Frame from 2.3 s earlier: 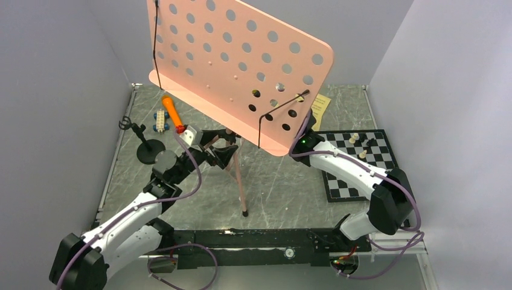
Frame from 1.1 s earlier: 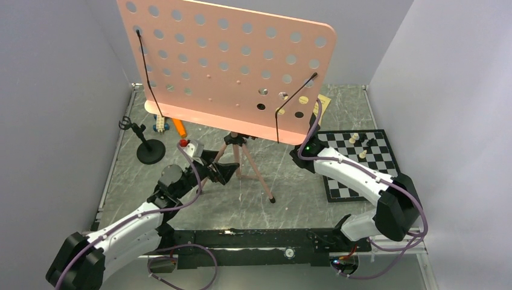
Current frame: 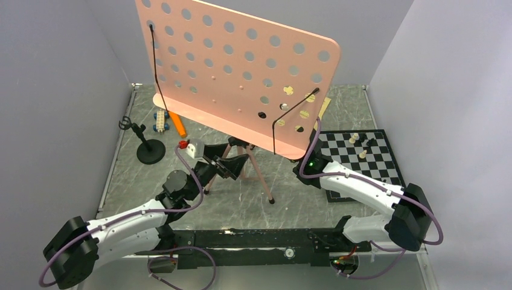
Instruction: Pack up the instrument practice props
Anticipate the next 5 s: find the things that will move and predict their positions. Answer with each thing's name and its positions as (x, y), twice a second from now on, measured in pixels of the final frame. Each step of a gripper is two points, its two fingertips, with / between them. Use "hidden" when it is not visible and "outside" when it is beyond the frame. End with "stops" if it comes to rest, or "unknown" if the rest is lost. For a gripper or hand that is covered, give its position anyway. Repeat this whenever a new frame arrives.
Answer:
pink perforated music stand: (236, 91) (245, 92) (248, 93) (244, 97) (241, 98) (239, 99) (243, 95) (243, 95) (241, 93) (238, 92) (233, 90)
robot's left gripper: (231, 144)/(248, 154) (249, 147)/(265, 157) (254, 147)/(267, 157) (248, 150)/(262, 161) (240, 150)/(258, 161) (230, 154)/(249, 165) (225, 152)/(245, 161) (236, 146)/(256, 160) (247, 149)/(256, 155) stops

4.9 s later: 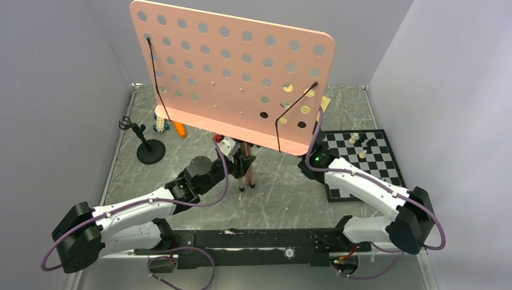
pink perforated music stand: (236, 92) (227, 85) (230, 79) (233, 79) (229, 91) (228, 102) (232, 114) (233, 120) (225, 123) stops
robot's left gripper: (247, 150)/(255, 156) (244, 151)/(252, 157) (235, 158)/(244, 163) (234, 155)/(243, 159) (231, 161)/(239, 164) (228, 162)/(237, 163) (229, 165)/(236, 164) (231, 167)/(238, 166) (226, 166)/(233, 165) stops
robot's right gripper: (230, 128)/(235, 123) (227, 124)/(229, 121) (225, 118)/(227, 117) (226, 112)/(227, 113) (222, 121)/(224, 122) (222, 126)/(223, 128) (225, 132)/(227, 134) (229, 135)/(231, 137) (233, 138)/(238, 144) (246, 144)/(253, 150) (262, 158)/(274, 157)

